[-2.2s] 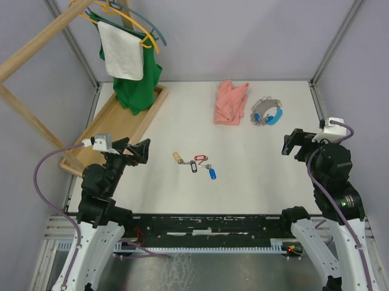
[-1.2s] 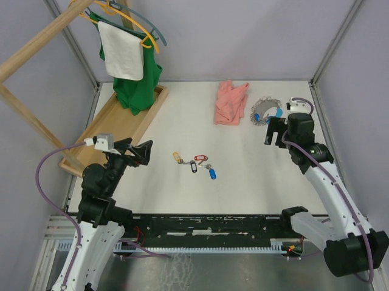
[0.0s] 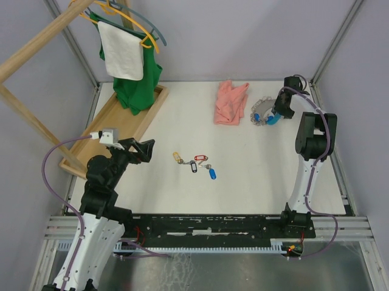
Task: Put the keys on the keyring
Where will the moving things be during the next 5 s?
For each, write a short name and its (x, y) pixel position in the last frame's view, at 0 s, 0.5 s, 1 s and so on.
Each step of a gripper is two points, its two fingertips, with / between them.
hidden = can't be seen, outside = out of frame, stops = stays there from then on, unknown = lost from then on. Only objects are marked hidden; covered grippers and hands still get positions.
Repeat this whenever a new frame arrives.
large metal keyring with blue handle: (266, 112) (266, 119) (261, 142) (246, 161) (244, 163) (244, 163) (244, 163) (244, 163) (242, 159) (240, 155) (241, 158)
robot's left gripper: (135, 138)/(153, 139) (134, 137)/(152, 139) (137, 137)/(155, 141) (152, 143)/(167, 145) (179, 156)/(192, 158) (189, 166)/(203, 166) (197, 170)/(210, 170) (201, 168)/(214, 166) (202, 170)/(214, 167) (203, 169)/(215, 166) (207, 165)/(219, 164)
robot's right gripper: (277, 114)/(286, 117) (279, 122)/(283, 123) (274, 143)/(278, 144) (259, 159)/(263, 159) (254, 160)/(263, 161) (249, 172)/(256, 173) (246, 173)/(246, 173) (244, 166)/(248, 166) (248, 176)/(253, 176) (245, 166)/(245, 166) (242, 160)/(242, 160)

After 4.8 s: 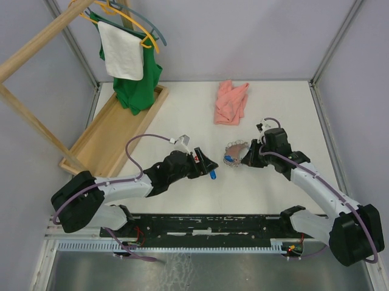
large metal keyring with blue handle: (238, 154) (243, 162) (247, 168) (245, 168) (238, 165) (236, 165) (229, 167) (222, 163) (220, 157) (219, 157) (218, 161)
robot's left gripper: (205, 168)/(217, 164) (206, 157)/(219, 161) (211, 153)/(223, 165) (222, 165)/(231, 176) (227, 168)/(233, 176) (230, 167)/(232, 169) (225, 168)/(226, 170) (216, 165)/(217, 167) (219, 158)/(219, 160) (217, 159)/(217, 161) (213, 164)/(213, 166)
robot's right gripper: (242, 161)/(242, 161) (244, 150)/(244, 150) (243, 156)/(243, 156) (239, 156)/(239, 156) (236, 154)/(236, 154) (235, 155)/(235, 155) (235, 158)/(241, 157) (234, 158)/(244, 151) (226, 158)/(236, 153) (236, 160)/(248, 156) (239, 160)/(251, 152)

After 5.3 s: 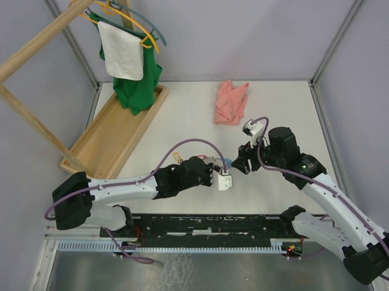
large metal keyring with blue handle: (217, 164) (217, 165) (217, 166) (217, 165) (219, 164) (220, 162) (220, 160) (221, 158) (221, 158) (222, 158) (229, 159)
robot's left gripper: (213, 166)/(213, 167) (216, 166)/(216, 168) (216, 167)/(216, 169) (216, 167)/(216, 169) (216, 169)/(216, 171) (215, 163)/(216, 165) (217, 159)/(218, 161) (218, 157)/(219, 159) (219, 156)/(220, 157) (218, 158)/(219, 159) (214, 160)/(221, 168)
robot's right gripper: (232, 164)/(240, 155) (224, 168)/(230, 161) (230, 166)/(233, 164) (228, 167)/(233, 162) (226, 165)/(232, 161) (233, 160)/(240, 158) (235, 154)/(240, 156) (229, 147)/(232, 149) (229, 147)/(230, 147) (231, 149)/(231, 149) (234, 147)/(234, 147)

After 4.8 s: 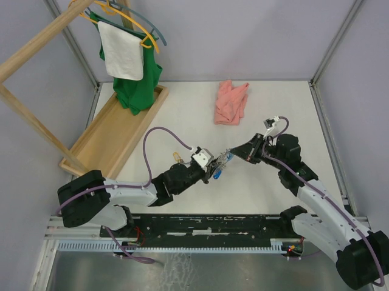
large metal keyring with blue handle: (222, 159) (235, 158) (230, 172) (228, 173) (223, 175) (222, 175) (222, 175) (224, 177) (218, 183) (211, 192) (208, 195)
robot's left gripper: (218, 160)/(220, 161) (213, 157)/(221, 168) (211, 155)/(216, 164) (218, 159)/(220, 166) (222, 163)/(223, 168) (220, 163)/(221, 167) (220, 165)/(221, 169) (221, 169)/(221, 169) (217, 164)/(217, 164) (217, 162)/(217, 162) (200, 168)/(204, 173)
robot's right gripper: (232, 150)/(232, 150) (236, 148)/(236, 148) (232, 161)/(232, 161) (227, 164)/(227, 164) (225, 166)/(225, 166) (223, 166)/(223, 166) (223, 166)/(223, 166) (223, 167)/(223, 167) (227, 168)/(229, 159) (226, 167)/(228, 158) (221, 175)/(226, 168)

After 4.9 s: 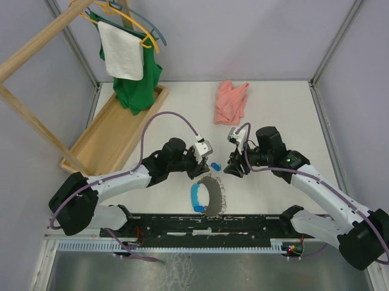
large metal keyring with blue handle: (208, 195) (208, 195) (208, 195) (217, 185) (222, 179) stops
robot's left gripper: (208, 167)/(209, 169) (188, 176)/(197, 180) (183, 187)/(191, 188) (187, 186)/(194, 187) (192, 184)/(199, 184) (192, 184)/(199, 184) (192, 184)/(198, 184) (192, 184)/(199, 184) (198, 186)/(204, 187) (209, 190)/(213, 192) (215, 191)/(215, 191)
robot's right gripper: (224, 171)/(228, 163) (214, 190)/(219, 182) (210, 194)/(217, 186) (221, 177)/(231, 172) (224, 172)/(233, 168) (216, 190)/(223, 186) (213, 191)/(219, 188) (212, 192)/(216, 190) (215, 186)/(221, 182) (222, 179)/(230, 174) (224, 179)/(231, 174)

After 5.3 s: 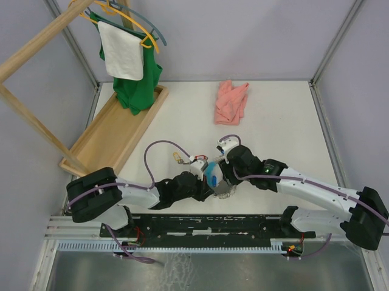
large metal keyring with blue handle: (221, 178) (218, 175) (214, 177) (215, 178) (215, 179) (215, 180) (215, 181) (215, 181) (223, 179) (228, 179) (230, 179)
robot's left gripper: (213, 190)/(213, 190) (214, 173)/(214, 173) (220, 175)/(220, 175) (216, 173)/(216, 173) (215, 174)/(215, 174) (215, 175)/(215, 175) (215, 176)/(215, 176) (215, 177)/(215, 177) (207, 165)/(210, 174) (188, 157)/(202, 166) (181, 154)/(194, 159)
robot's right gripper: (224, 177)/(231, 173) (225, 176)/(230, 169) (227, 180)/(230, 172) (223, 183)/(225, 175) (220, 180)/(221, 174) (217, 179)/(218, 174) (216, 176)/(216, 175) (216, 176)/(216, 176) (225, 173)/(225, 173) (233, 172)/(233, 172) (234, 172)/(234, 172)

